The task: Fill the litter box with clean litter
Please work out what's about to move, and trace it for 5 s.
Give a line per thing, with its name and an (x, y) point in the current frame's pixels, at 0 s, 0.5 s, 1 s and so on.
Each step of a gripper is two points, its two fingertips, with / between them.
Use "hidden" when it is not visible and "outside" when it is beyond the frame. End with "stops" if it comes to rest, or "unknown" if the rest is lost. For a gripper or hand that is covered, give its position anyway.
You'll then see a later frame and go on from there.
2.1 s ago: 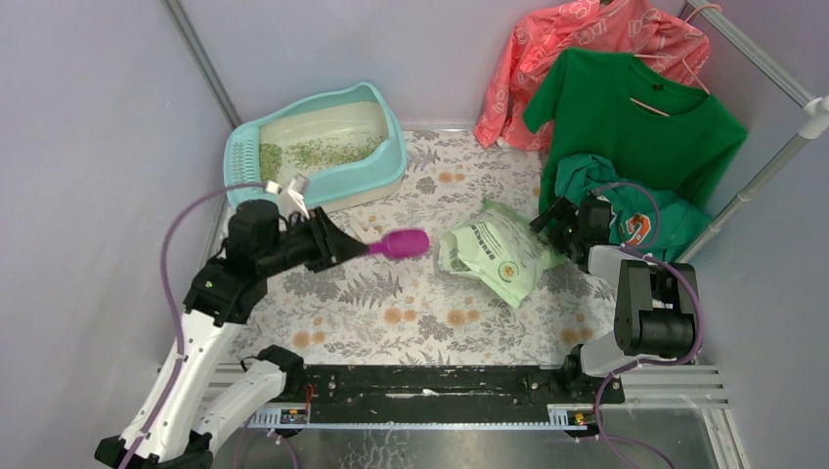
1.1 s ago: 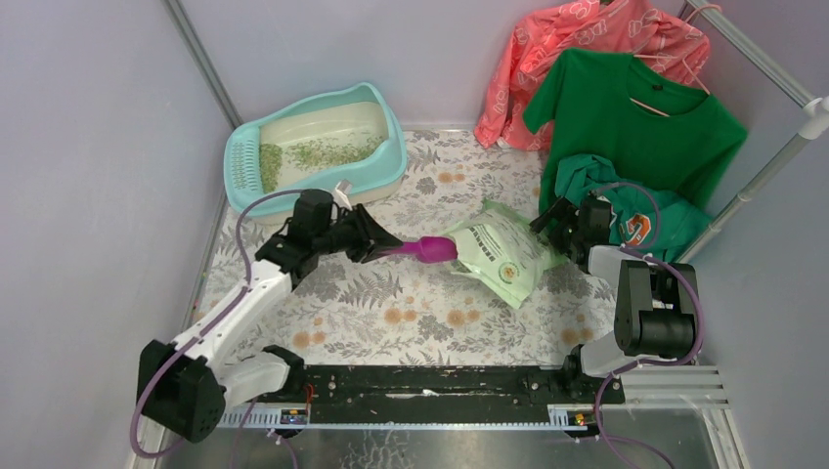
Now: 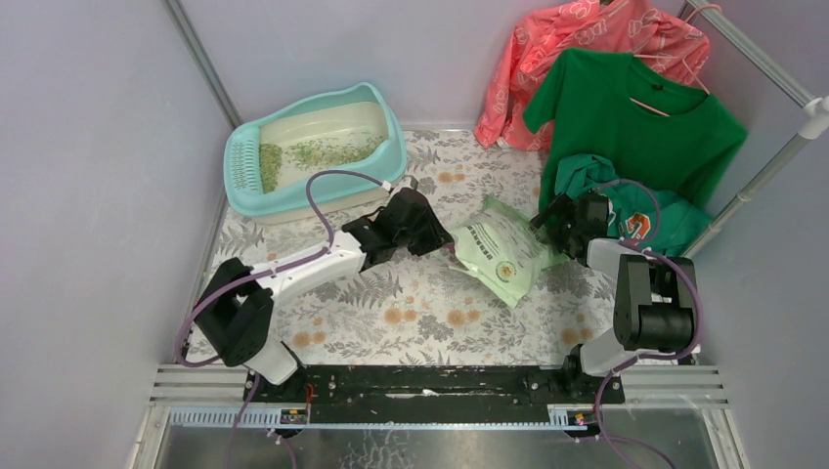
magenta plastic scoop: (482, 247) (486, 248) (490, 248) (494, 251) (496, 261) (489, 269) (445, 264) (432, 263) (431, 264) (422, 254) (413, 245)
robot's left gripper: (443, 241)/(449, 237) (454, 242)/(460, 239) (473, 246)/(477, 243) (478, 253)/(482, 250) (475, 268)/(478, 266) (459, 276)/(461, 274) (419, 278)/(420, 276) (406, 271)/(407, 268) (410, 277)/(411, 274) (399, 263)/(399, 261) (384, 260)/(384, 258)

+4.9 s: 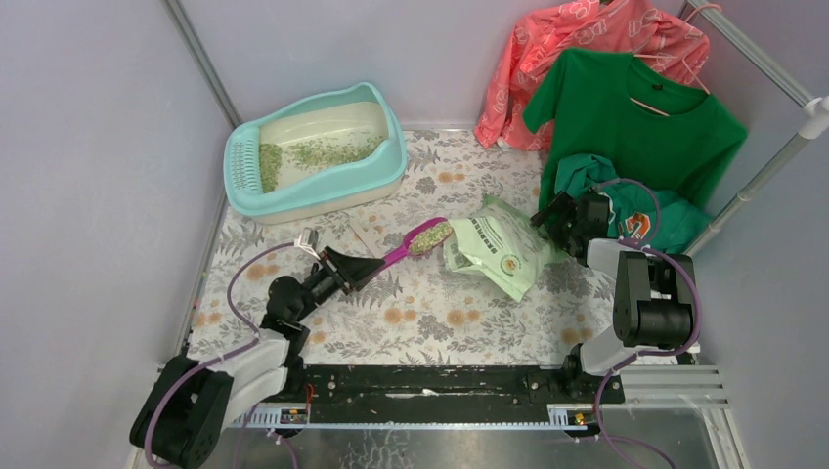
magenta plastic scoop: (414, 245) (406, 247) (399, 234) (370, 186) (346, 142) (329, 124) (307, 137) (333, 137) (388, 200) (420, 258) (426, 257)
robot's left gripper: (384, 260)/(384, 258) (377, 265)/(377, 263) (368, 257)/(368, 254) (345, 206)/(344, 203) (310, 148)/(309, 143) (317, 133)/(322, 129) (309, 150)/(316, 148) (333, 140)/(342, 139) (382, 219)/(389, 219) (396, 270)/(402, 269) (401, 256)/(407, 254)

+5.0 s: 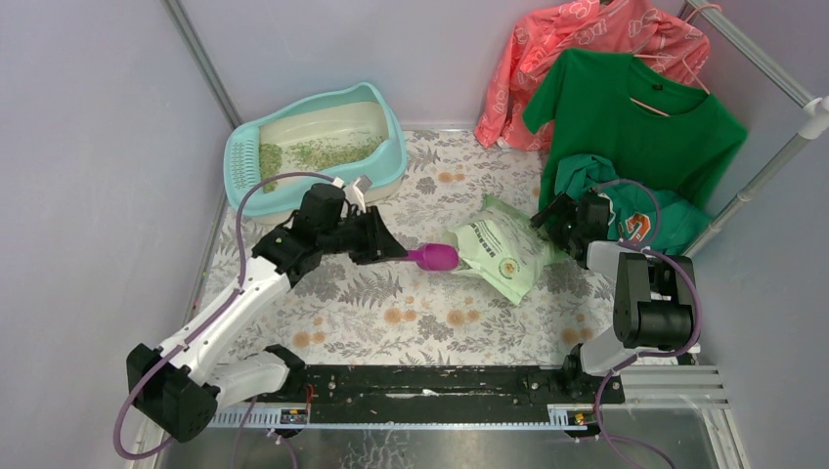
magenta plastic scoop: (426, 257) (435, 246) (457, 251) (479, 256) (494, 263) (499, 271) (495, 276) (479, 277) (454, 275) (445, 275) (435, 268)
robot's left gripper: (401, 255)/(407, 253) (412, 245)/(417, 243) (443, 249)/(449, 246) (468, 248)/(474, 246) (470, 261)/(473, 258) (478, 269)/(480, 266) (468, 277)/(470, 274) (445, 277)/(446, 274) (426, 278)/(426, 275) (416, 285)/(417, 282) (409, 278)/(408, 274)

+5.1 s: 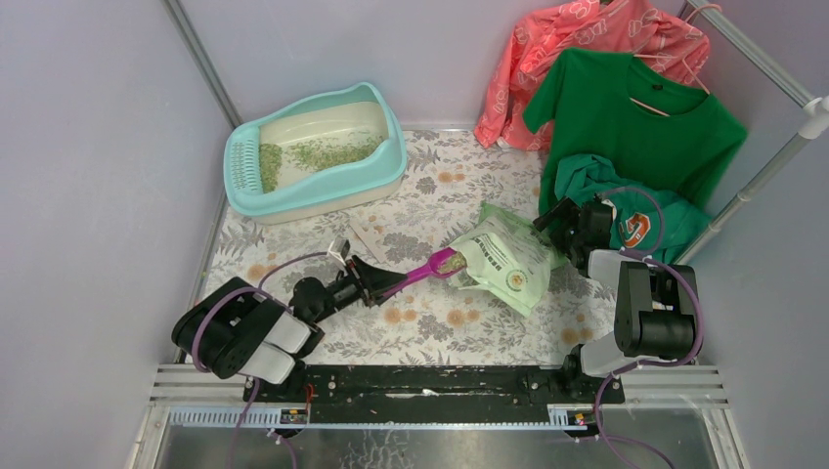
magenta plastic scoop: (434, 267) (431, 266) (424, 269) (413, 274) (403, 258) (376, 185) (345, 143) (332, 131) (337, 149) (368, 204) (395, 240)
robot's left gripper: (407, 275)/(407, 272) (403, 273)/(403, 270) (394, 273)/(393, 269) (387, 287)/(387, 282) (376, 272)/(375, 267) (350, 201)/(349, 196) (315, 153)/(317, 148) (299, 152)/(305, 148) (306, 150)/(314, 149) (341, 164)/(349, 162) (375, 273)/(380, 270)

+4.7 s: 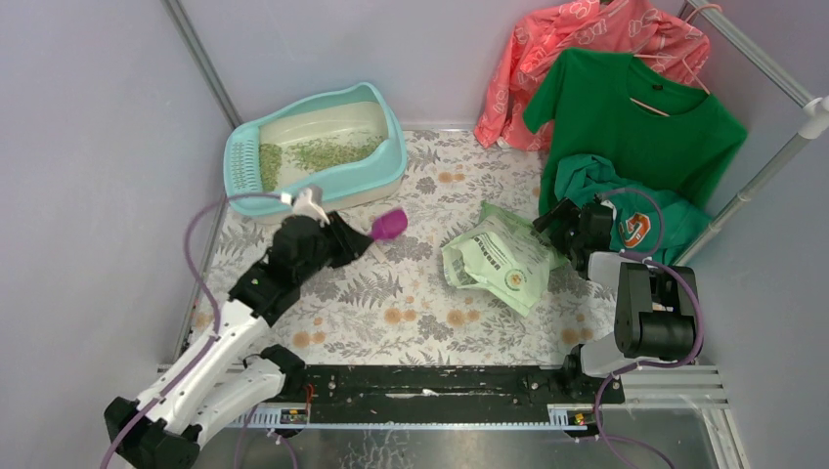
magenta plastic scoop: (382, 229) (405, 249) (432, 237) (453, 228) stops
robot's left gripper: (366, 240)/(372, 238) (388, 260)/(392, 257) (433, 227)/(438, 222) (423, 233)/(441, 217) (390, 237)/(411, 225) (375, 260)/(397, 248) (375, 264)/(398, 251) (379, 268)/(402, 255) (381, 267)/(403, 254) (379, 267)/(402, 256) (367, 268)/(390, 256)
robot's right gripper: (534, 222)/(557, 241) (534, 222)/(557, 241) (534, 222)/(557, 241) (536, 228)/(558, 248) (543, 248)/(560, 273) (530, 264)/(532, 290) (519, 285)/(526, 317) (514, 285)/(521, 312) (493, 290)/(498, 299) (517, 291)/(517, 292) (496, 245)/(497, 245)

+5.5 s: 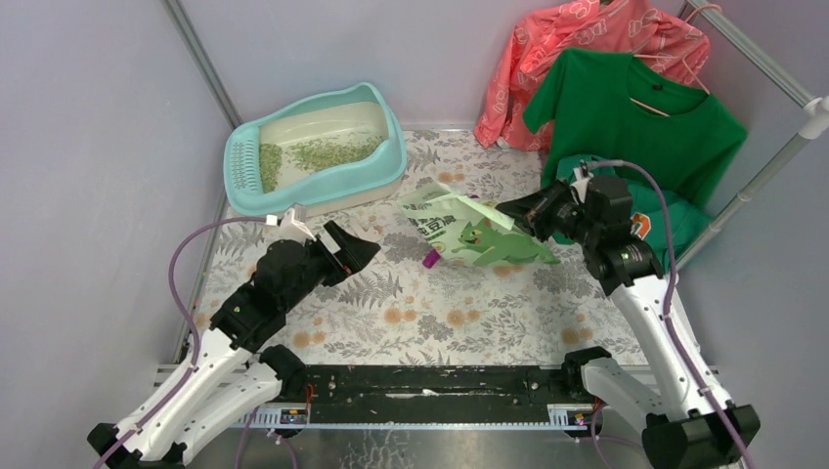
magenta plastic scoop: (453, 229) (426, 219) (415, 216) stops
light green litter bag: (478, 228) (470, 226) (463, 227) (458, 228) (456, 233) (447, 248) (432, 256) (426, 255) (423, 255) stops
robot's left gripper: (354, 259)/(379, 246) (357, 266)/(380, 258) (367, 250)/(386, 256) (383, 240)/(401, 254) (404, 230)/(416, 242) (405, 245)/(405, 245) (403, 252)/(403, 252) (398, 250)/(398, 250) stops
robot's right gripper: (498, 205)/(498, 206) (498, 200)/(498, 200) (498, 195)/(498, 196) (495, 197)/(495, 197) (493, 200)/(493, 200) (501, 192)/(490, 217) (505, 211)/(522, 211) (482, 223)/(501, 206) (454, 240)/(469, 213) (454, 228)/(466, 204) (454, 227)/(469, 195)

